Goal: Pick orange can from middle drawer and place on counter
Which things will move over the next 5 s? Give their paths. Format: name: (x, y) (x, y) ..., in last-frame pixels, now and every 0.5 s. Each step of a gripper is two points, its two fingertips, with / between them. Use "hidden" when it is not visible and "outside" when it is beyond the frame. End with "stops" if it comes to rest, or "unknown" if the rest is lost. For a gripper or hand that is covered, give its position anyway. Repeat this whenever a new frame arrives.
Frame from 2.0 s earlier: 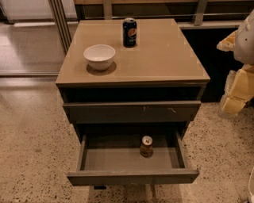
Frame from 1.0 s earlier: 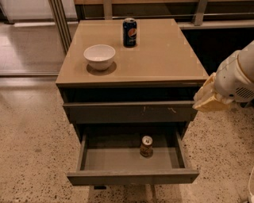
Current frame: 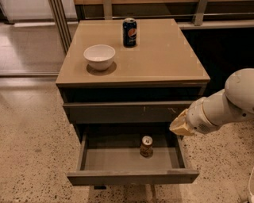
robot gripper with yellow fingers: (170, 129)/(171, 125) (165, 140)/(166, 135) (160, 150)/(161, 146) (158, 157)/(158, 153) (160, 156)/(161, 152) (163, 155)/(163, 151) (162, 151)/(163, 147) (157, 153)/(163, 140) (155, 154)/(163, 137) (150, 155)/(158, 136) (145, 155)/(152, 134)

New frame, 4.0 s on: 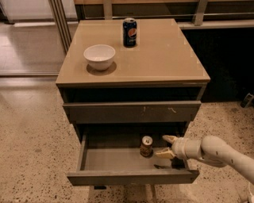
orange can: (146, 146) (146, 146) (146, 146) (146, 147) (146, 148) (145, 149) (146, 147) (146, 132) (144, 107) (145, 102) (148, 89)
robot gripper with yellow fingers: (155, 154)/(163, 137) (150, 155)/(158, 136) (145, 155)/(152, 134) (141, 155)/(148, 134) (140, 153)/(144, 138) (139, 153)/(143, 138) (139, 151)/(143, 137) (138, 137)/(142, 121) (134, 113)/(139, 94) (135, 107)/(141, 88) (138, 93)/(146, 74)

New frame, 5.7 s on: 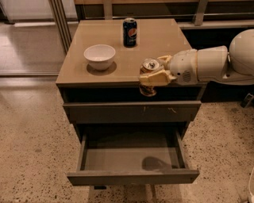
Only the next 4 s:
orange can: (150, 77) (153, 68) (158, 58) (156, 54) stops
robot gripper with yellow fingers: (139, 80)/(150, 61) (144, 68)/(153, 53) (148, 56)/(157, 44) (148, 52)/(155, 41) (148, 52)/(155, 42) (148, 53)/(154, 43) (147, 54)/(154, 43) (146, 58)/(154, 42) (146, 62)/(155, 41)

